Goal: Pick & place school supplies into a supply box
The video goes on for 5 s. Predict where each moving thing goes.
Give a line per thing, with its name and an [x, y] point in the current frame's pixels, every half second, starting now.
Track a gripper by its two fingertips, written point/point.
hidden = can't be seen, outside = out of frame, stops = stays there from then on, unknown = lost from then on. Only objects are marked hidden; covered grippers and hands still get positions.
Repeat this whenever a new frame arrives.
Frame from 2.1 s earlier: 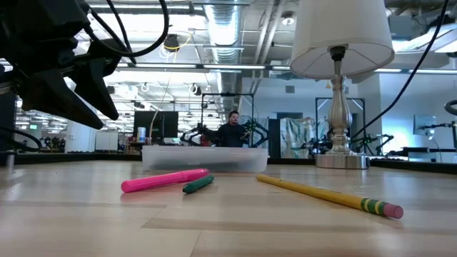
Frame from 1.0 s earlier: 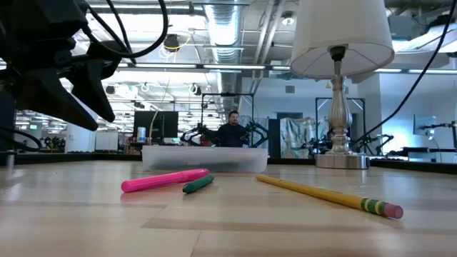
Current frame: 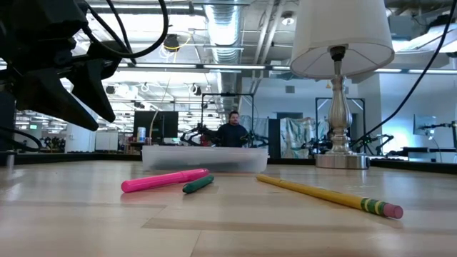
dark pen: hidden [454, 182] [368, 156] [285, 107] [243, 117] [221, 133] [220, 148] hidden hidden hidden hidden
robot's left gripper: [113, 119]/[98, 126] [113, 119]/[98, 126] [115, 118]/[101, 125] [125, 111]/[115, 119] [125, 112]/[116, 118] [123, 114]/[113, 121] [127, 106]/[115, 110] [149, 104]/[139, 105] [180, 127]/[172, 129] [184, 127]/[183, 124] [178, 156]/[175, 156]
robot's right gripper: outside outside [379, 160]/[379, 160] [291, 116]/[291, 116] [237, 116]/[237, 116] [222, 133]/[223, 132] [226, 137]/[228, 133] [245, 141]/[246, 136] [267, 75]/[268, 74] [310, 33]/[309, 34] [317, 22]/[314, 24]

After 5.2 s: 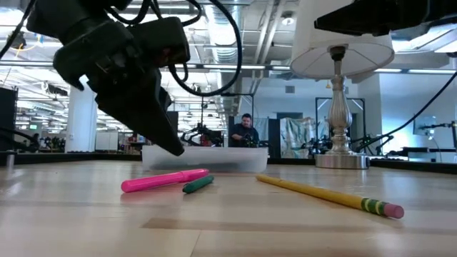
pink highlighter: [165, 180] [175, 177] [184, 175] [197, 175] [196, 175] [194, 176] [197, 171] [204, 152] [211, 132] hidden hidden
robot's left gripper: [181, 152]/[179, 151] [177, 176]/[174, 177] [174, 176]/[169, 181] [193, 177]/[189, 181] [183, 185]/[180, 188] [178, 188]/[176, 190] [191, 176]/[189, 178] [202, 154]/[200, 155] [208, 128]/[208, 130] [198, 134]/[198, 136] [198, 133]/[198, 136]
robot's right gripper: [317, 22]/[314, 24] [317, 22]/[314, 24] [317, 22]/[314, 24] [318, 25]/[315, 27] [318, 26]/[315, 28] [318, 26]/[315, 28] [318, 28]/[315, 30] [319, 31]/[316, 32] [319, 31]/[316, 32] [320, 34]/[316, 36] [320, 36]/[317, 38]

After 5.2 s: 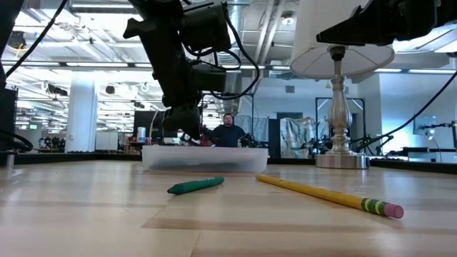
yellow pencil: [330, 196] [330, 196] [330, 196] [330, 196] [330, 196] [330, 196] [330, 196] [348, 194] [369, 192] [361, 186] [353, 185]
robot's left gripper: [198, 132]/[198, 137] [198, 104]/[195, 111] [143, 118]/[134, 128] [116, 70]/[108, 76] [81, 15]/[67, 15] [81, 12]/[68, 13] [81, 13]/[69, 13] [82, 13]/[69, 14] [82, 14]/[69, 15] [84, 16]/[72, 17] [84, 17]/[71, 18]
robot's right gripper: [320, 36]/[317, 38] [308, 59]/[306, 59] [279, 53]/[278, 57] [238, 75]/[240, 81] [255, 119]/[265, 126] [280, 152]/[291, 156] [287, 173]/[298, 175] [304, 196]/[314, 196] [337, 201]/[344, 199] [338, 199]/[339, 198] [335, 197]/[335, 197]

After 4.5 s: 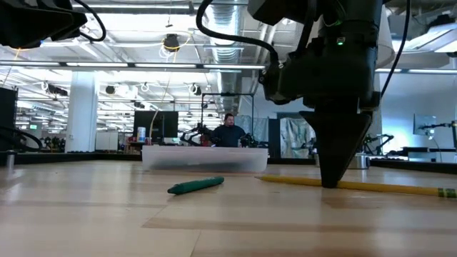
yellow pencil: [361, 186] [353, 185] [343, 183] [301, 141] [233, 123] hidden hidden hidden hidden hidden hidden
robot's left gripper: [84, 16]/[72, 17] [84, 17]/[71, 18] [83, 18]/[71, 19] [83, 19]/[71, 20] [83, 21]/[71, 22] [84, 22]/[71, 23] [84, 22]/[71, 23] [80, 27]/[66, 27] [86, 7]/[74, 2] [104, 28]/[98, 23] [110, 43]/[103, 38]
robot's right gripper: [338, 199]/[339, 198] [335, 197]/[335, 197] [328, 191]/[328, 191] [297, 143]/[297, 143] [231, 123]/[231, 123] [210, 125]/[210, 125] [208, 128]/[211, 127] [227, 120]/[230, 117] [272, 96]/[276, 91] [290, 94]/[291, 90] [281, 58]/[279, 57]

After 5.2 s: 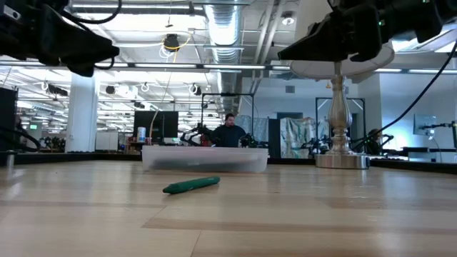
green crayon: [191, 185] [192, 185] [192, 185] [192, 185] [192, 185] [192, 185] [187, 184] [182, 183] stops
robot's left gripper: [117, 49]/[111, 43] [161, 55]/[154, 52] [193, 109]/[189, 110] [197, 130]/[192, 126] [206, 131]/[205, 127] [202, 174]/[198, 173] [204, 178]/[203, 177] [193, 198]/[188, 200] [171, 205]/[162, 210] [164, 207]/[156, 211] [163, 207]/[156, 210]

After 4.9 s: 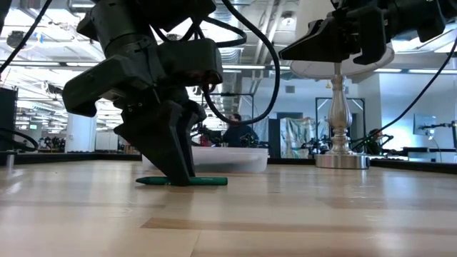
green crayon: [182, 181] [176, 181] [161, 178] [146, 174] [131, 171] [156, 153] [176, 138] hidden hidden hidden hidden
robot's left gripper: [163, 207]/[156, 210] [152, 204]/[149, 206] [136, 200]/[133, 201] [124, 193]/[121, 194] [131, 175]/[127, 176] [156, 141]/[154, 142] [179, 139]/[177, 140] [192, 139]/[191, 141] [192, 119]/[191, 123] [177, 91]/[177, 92] [155, 93]/[154, 94]
robot's right gripper: [281, 56]/[279, 55] [281, 56]/[279, 55] [282, 57]/[279, 56] [282, 57]/[279, 56] [282, 58]/[279, 57] [282, 58]/[279, 57] [283, 61]/[280, 60] [283, 61]/[280, 60] [279, 67]/[278, 67] [274, 65]/[274, 66] [230, 83]/[232, 84]

